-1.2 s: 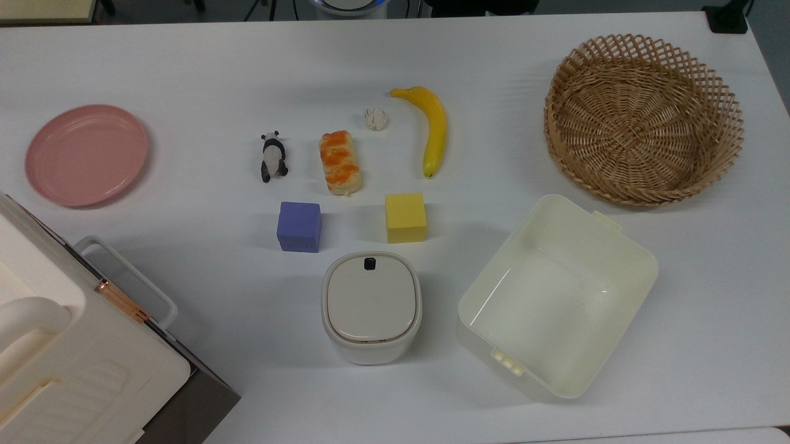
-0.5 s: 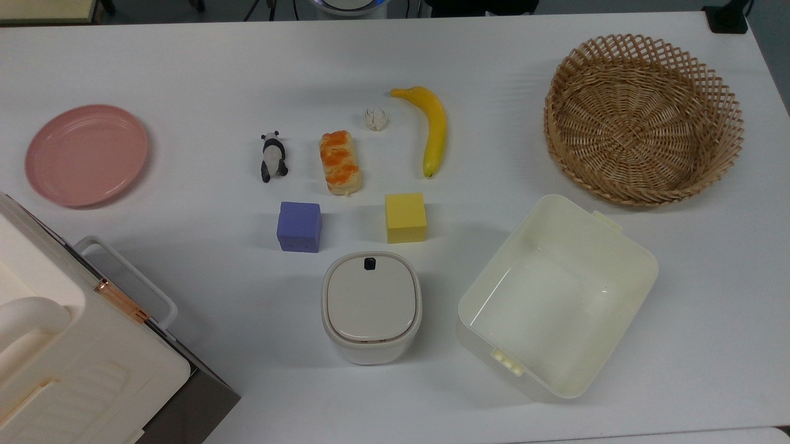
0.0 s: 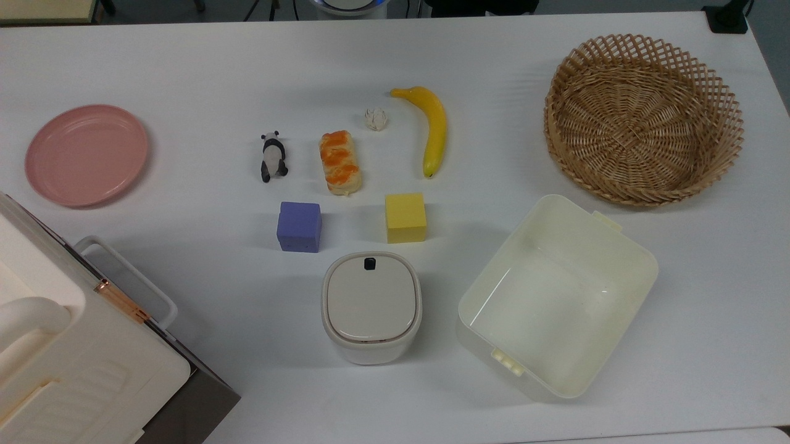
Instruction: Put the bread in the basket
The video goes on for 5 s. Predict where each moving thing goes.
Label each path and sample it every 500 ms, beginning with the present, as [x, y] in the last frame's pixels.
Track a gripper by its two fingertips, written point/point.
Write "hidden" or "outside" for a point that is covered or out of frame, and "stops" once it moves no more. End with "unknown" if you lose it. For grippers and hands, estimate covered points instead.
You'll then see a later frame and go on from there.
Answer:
golden bread roll: [341, 163] [341, 163] [341, 163] [341, 163] [341, 163] [341, 163] [341, 163] [341, 163] [368, 146] [420, 120] [524, 91]
gripper: [210, 5]/[277, 6] [219, 10]/[286, 10] [277, 41]/[340, 34] [302, 83]/[362, 74] [319, 116]/[374, 106] [323, 151]/[375, 144] [324, 172]/[373, 166] [331, 173]/[360, 170] [341, 165]/[367, 162] [406, 130]/[435, 128] [522, 94]/[552, 93]

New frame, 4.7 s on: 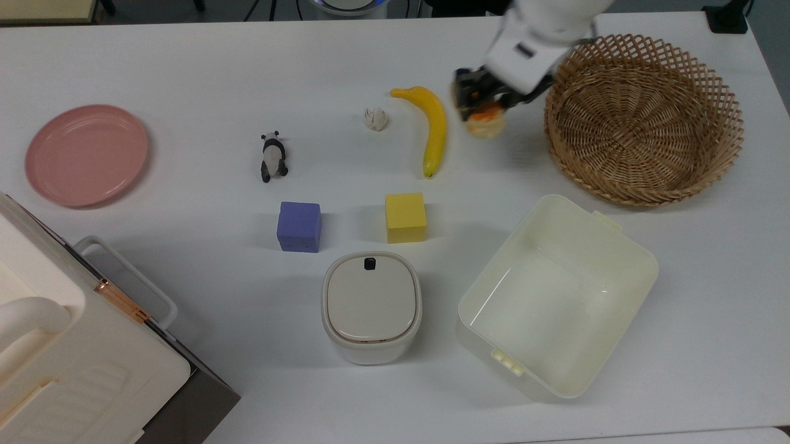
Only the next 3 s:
golden bread roll: [476, 107] [568, 76] [624, 81] [633, 116] [634, 125] stops
gripper: [463, 116]/[493, 114] [558, 83]/[588, 81] [625, 64]/[664, 55] [624, 61]/[673, 50] [536, 98]/[594, 96] [349, 86]/[415, 92] [267, 33]/[335, 42]

